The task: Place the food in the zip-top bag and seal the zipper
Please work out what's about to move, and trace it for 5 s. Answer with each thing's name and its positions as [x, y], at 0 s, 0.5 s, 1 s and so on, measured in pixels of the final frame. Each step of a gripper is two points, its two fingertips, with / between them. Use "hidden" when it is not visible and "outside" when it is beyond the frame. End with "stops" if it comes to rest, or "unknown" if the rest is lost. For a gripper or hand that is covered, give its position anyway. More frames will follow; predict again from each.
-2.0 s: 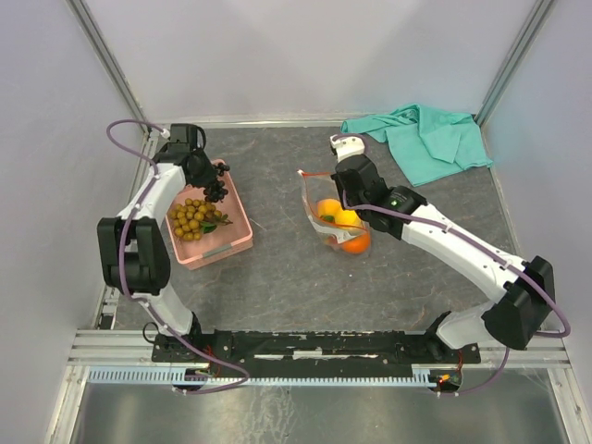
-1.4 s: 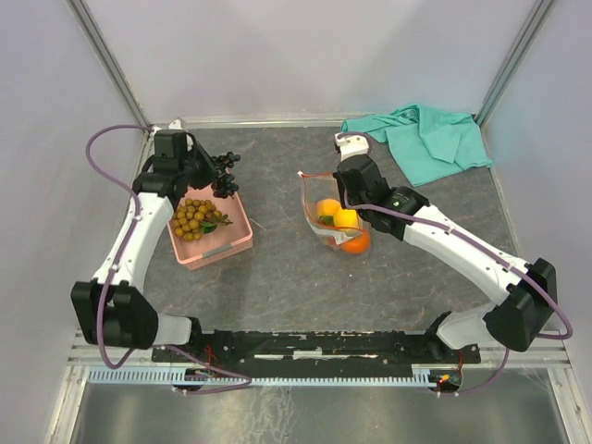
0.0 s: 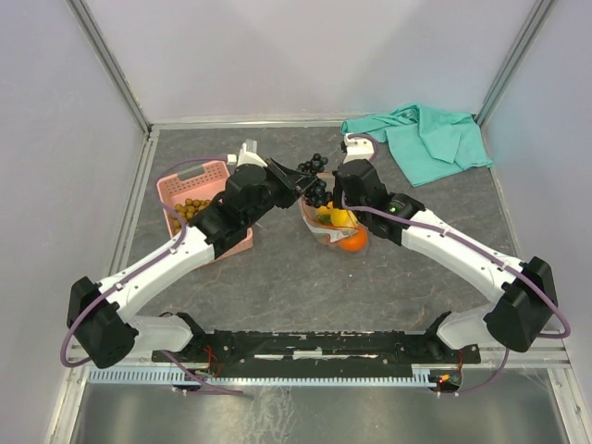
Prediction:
dark grape bunch: [315, 181] [317, 188] [318, 195] [316, 206] [317, 212] [318, 211] [320, 208] stops
orange: [352, 239] [351, 239] [350, 239] [349, 240] [350, 241] [351, 241] [349, 242] [343, 247] [329, 256] stops
yellow lemon: [343, 217] [343, 218] [342, 219] [341, 220] [342, 220] [343, 219] [343, 218] [344, 220] [337, 229] stops
robot's left gripper: [314, 178]/[315, 176] [314, 202]/[315, 201] [316, 209]/[320, 205] [309, 202]/[321, 193] [302, 196]/[320, 187] [282, 209]/[301, 201] [302, 216]/[302, 216] [312, 182]/[312, 182] [313, 197]/[313, 197] stops
robot's right gripper: [337, 188]/[337, 188] [338, 187]/[338, 187] [334, 188]/[334, 188] [334, 188]/[334, 188] [337, 191]/[337, 191] [342, 190]/[342, 190] [345, 190]/[345, 190] [358, 187]/[358, 187] [348, 184]/[353, 182] [336, 187]/[342, 184] [346, 185]/[346, 185]

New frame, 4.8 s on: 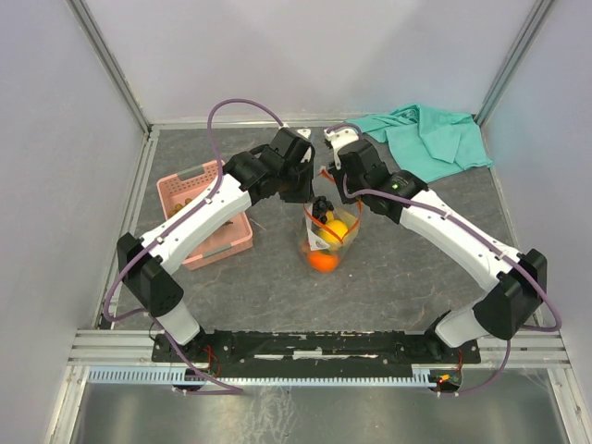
yellow-brown longan bunch: [195, 219] [195, 219] [195, 219] [196, 220] [197, 221] [204, 211] [204, 191] [230, 160] [284, 158] [312, 179] [323, 194]
orange: [323, 259] [328, 253] [333, 246] stops
yellow lemon: [334, 232] [339, 226] [343, 220] stops
yellow-orange fruit with green leaf: [327, 221] [335, 215] [343, 209] stops
robot's left gripper: [314, 200]/[314, 200] [311, 195]/[314, 195] [257, 182]/[279, 178] [206, 236]/[225, 222] [212, 230]/[225, 213] [218, 222]/[219, 220] [209, 210]/[209, 210] [235, 181]/[235, 181] [284, 189]/[284, 189] [305, 209]/[305, 209] [307, 219]/[307, 219]
robot's right gripper: [342, 188]/[345, 186] [357, 176]/[357, 176] [359, 174]/[359, 174] [356, 175]/[356, 175] [351, 177]/[351, 177] [351, 177]/[351, 177] [350, 178]/[350, 178] [350, 178]/[350, 178] [350, 178]/[350, 178] [349, 179]/[349, 179] [345, 177]/[345, 177]

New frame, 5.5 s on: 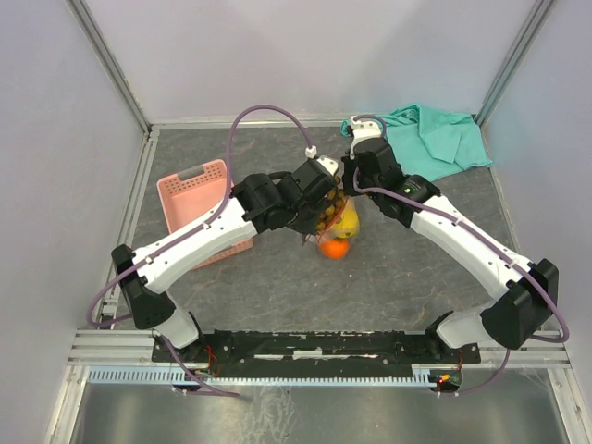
yellow-brown longan bunch: [327, 204] [331, 213] [323, 214] [326, 217] [323, 216] [318, 216] [317, 214] stops
robot's left gripper: [310, 224]/[310, 224] [315, 229]/[315, 229] [301, 231]/[301, 231] [313, 234]/[313, 234] [305, 229]/[305, 229] [310, 229]/[310, 229] [308, 227]/[310, 228] [298, 217]/[316, 224] [273, 218]/[291, 217] [290, 218]/[296, 218] [307, 213]/[307, 213]
robot's right gripper: [345, 177]/[345, 177] [342, 178]/[342, 178] [343, 179]/[343, 179] [338, 180]/[338, 180] [338, 181]/[338, 181] [333, 181]/[333, 181] [331, 182]/[331, 182] [331, 181]/[331, 181] [331, 181]/[331, 181] [332, 181]/[332, 181] [342, 181]/[342, 181]

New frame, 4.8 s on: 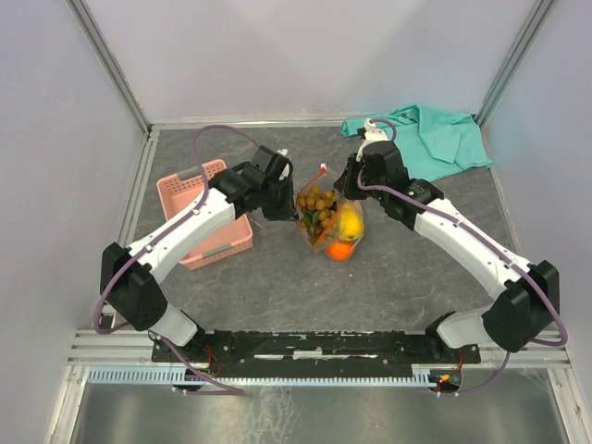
yellow-brown longan bunch: [316, 210] [319, 211] [322, 212] [325, 213] [329, 213] [332, 211] [335, 210] stops
clear zip-top bag with orange zipper: [330, 214] [332, 215] [333, 216] [334, 218] [337, 221] stops
robot's left gripper: [298, 218]/[298, 218] [312, 206]/[312, 206] [313, 211]/[313, 211] [315, 212]/[315, 212] [318, 211]/[318, 211] [319, 212]/[319, 212] [321, 213]/[321, 213] [327, 212]/[327, 212] [333, 210]/[333, 210] [331, 208]/[331, 208] [326, 210]/[326, 210]
robot's right gripper: [337, 184]/[337, 184] [351, 181]/[351, 181] [352, 170]/[363, 167] [334, 205]/[344, 202] [332, 219]/[343, 215] [337, 209]/[349, 203] [345, 225]/[348, 223] [358, 204]/[358, 204] [340, 223]/[341, 223] [337, 230]/[338, 229] [328, 209]/[342, 204]

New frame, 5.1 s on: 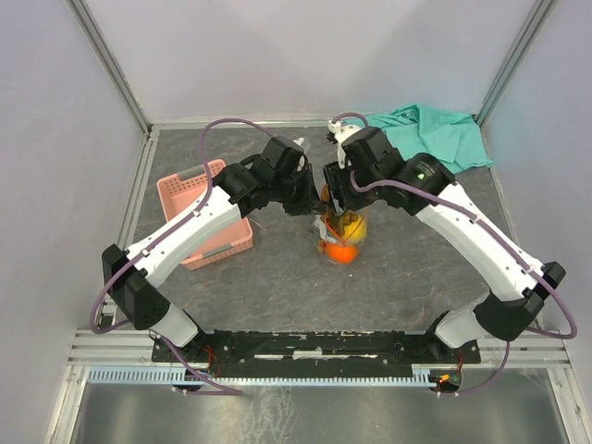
dark grape bunch: hidden hidden [325, 231] hidden hidden hidden hidden hidden hidden [308, 234] [306, 233]
yellow-brown longan bunch: [335, 207] [334, 203] [334, 200] [331, 210] [328, 221] [327, 225] [327, 225] [326, 223] [325, 218] [323, 214] [321, 213]
clear zip-top bag with orange zipper: [340, 219] [340, 218] [340, 217] [341, 222] [343, 228] [343, 229] [343, 229] [342, 229] [336, 226] [332, 224] [328, 224]
orange: [341, 251] [344, 252] [347, 253] [356, 253] [365, 253] [368, 253] [368, 253] [365, 253] [355, 252] [346, 250] [342, 249]
yellow lemon: [352, 228] [353, 228] [353, 228] [356, 228] [359, 229] [360, 229] [360, 229] [357, 229] [348, 225] [341, 223] [339, 222]
robot's left gripper: [326, 211]/[326, 211] [325, 212]/[325, 212] [324, 207]/[324, 207] [319, 219]/[319, 219] [290, 194]/[303, 189] [298, 205]/[312, 201] [307, 207]/[310, 207] [307, 209]/[307, 209] [309, 199]/[309, 199] stops
robot's right gripper: [332, 204]/[347, 197] [364, 206]/[379, 203] [361, 196]/[361, 196] [354, 197]/[354, 197] [350, 199]/[350, 199] [348, 198]/[348, 198] [347, 197]/[347, 197] [347, 197]/[347, 197] [349, 201]/[363, 193] [357, 227]/[374, 213] [361, 247]/[372, 232]

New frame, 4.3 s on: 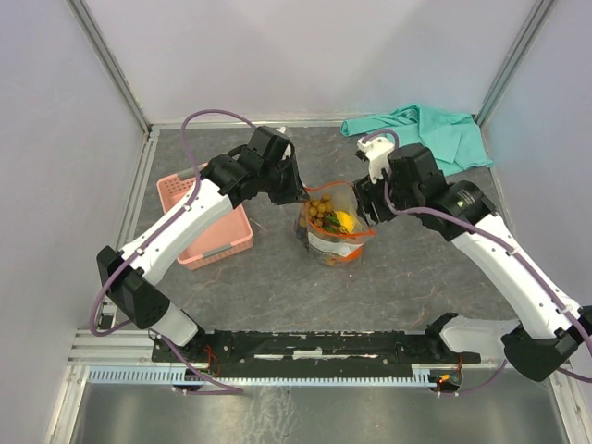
dark grape bunch: [309, 234] [307, 233] [305, 232] [300, 233] [300, 236] [293, 234] [290, 233] [301, 238] [310, 242] stops
yellow-brown longan bunch: [324, 215] [322, 213] [320, 212] [313, 208] [308, 206] [307, 208] [307, 208] [310, 209] [312, 212] stops
clear zip-top bag with orange zipper: [333, 225] [329, 224] [325, 223] [320, 220] [320, 221] [315, 220] [313, 220] [317, 222] [322, 224] stops
orange: [348, 251] [344, 250] [340, 249] [335, 246] [334, 246] [322, 245] [317, 244] [327, 245] [339, 247] [343, 246] [344, 246]
yellow lemon: [342, 223] [340, 222] [337, 221] [331, 220] [329, 220] [324, 219] [321, 219] [327, 219] [334, 220] stops
robot's left gripper: [309, 198]/[309, 198] [308, 198]/[308, 198] [307, 195]/[307, 195] [294, 184]/[294, 184] [291, 189]/[291, 189] [293, 189]/[293, 189] [293, 188]/[293, 188] [293, 181]/[295, 181] [251, 178]/[270, 173] [267, 192]/[279, 206] [283, 191]/[287, 206]
robot's right gripper: [358, 211]/[376, 199] [358, 239]/[371, 224] [362, 250]/[371, 237] [364, 230]/[364, 230] [360, 237]/[370, 225] [333, 231]/[351, 208] [332, 230]/[348, 209] [342, 223]/[342, 223] [348, 221]/[348, 221] stops

